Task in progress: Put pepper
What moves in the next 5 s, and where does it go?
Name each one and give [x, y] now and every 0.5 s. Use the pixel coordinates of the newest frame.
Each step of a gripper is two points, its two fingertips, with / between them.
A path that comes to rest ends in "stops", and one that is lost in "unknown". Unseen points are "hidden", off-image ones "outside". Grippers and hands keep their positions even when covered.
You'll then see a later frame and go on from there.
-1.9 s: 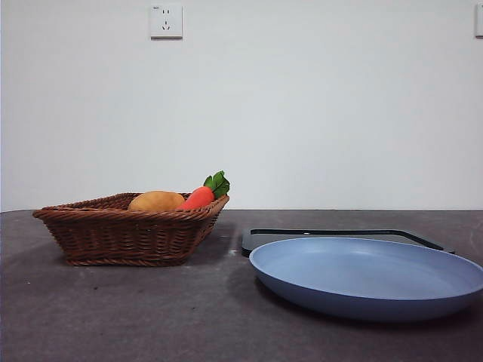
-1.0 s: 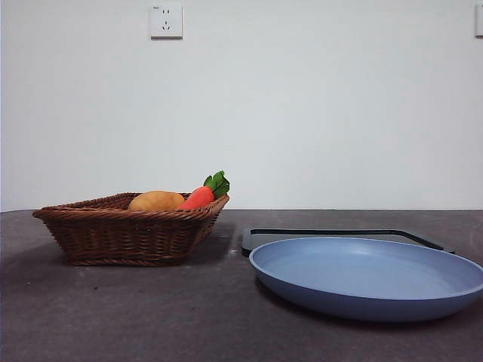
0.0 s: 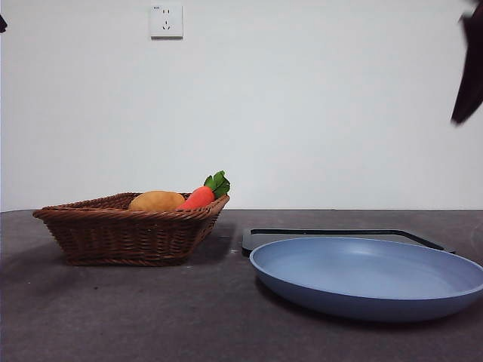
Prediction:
blue plate: [368, 278] [367, 278] [366, 267] [367, 172] [376, 101] [376, 99] [376, 99] [375, 99] [345, 153] [294, 170] [287, 178]
green pepper: hidden hidden hidden hidden hidden hidden hidden [142, 188] [188, 108] [245, 140] [253, 167]
left gripper: outside outside outside [51, 115]/[99, 94] [92, 186]/[140, 177] [104, 224]/[150, 218] [113, 231]/[145, 224] [125, 198]/[148, 194] [168, 113]/[200, 111] [227, 146]/[258, 151] [229, 160]/[266, 162]
right gripper: [455, 124]/[481, 140] [428, 238]/[466, 251] [432, 258]/[441, 262] [436, 158]/[445, 162] [452, 88]/[462, 93] [454, 86]/[463, 91] [454, 86]/[463, 91] [453, 87]/[463, 92] [417, 147]/[425, 150] [370, 169]/[378, 172] [365, 175]/[373, 178]

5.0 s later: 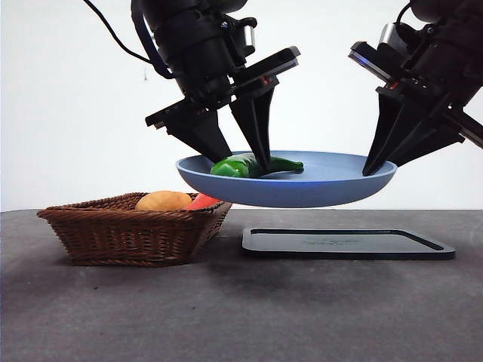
blue plate: [287, 178] [292, 178] [316, 206] [334, 228] stops
green pepper: [253, 167] [266, 166] [297, 197] [321, 222] stops
left gripper: [229, 164]/[266, 167] [229, 67]/[263, 44] outside outside outside outside outside outside outside outside outside
right gripper: [365, 175]/[373, 178] [370, 175]/[378, 178] [384, 204]/[391, 208] [394, 228]/[404, 233] [398, 206]/[421, 216] outside outside outside outside outside outside

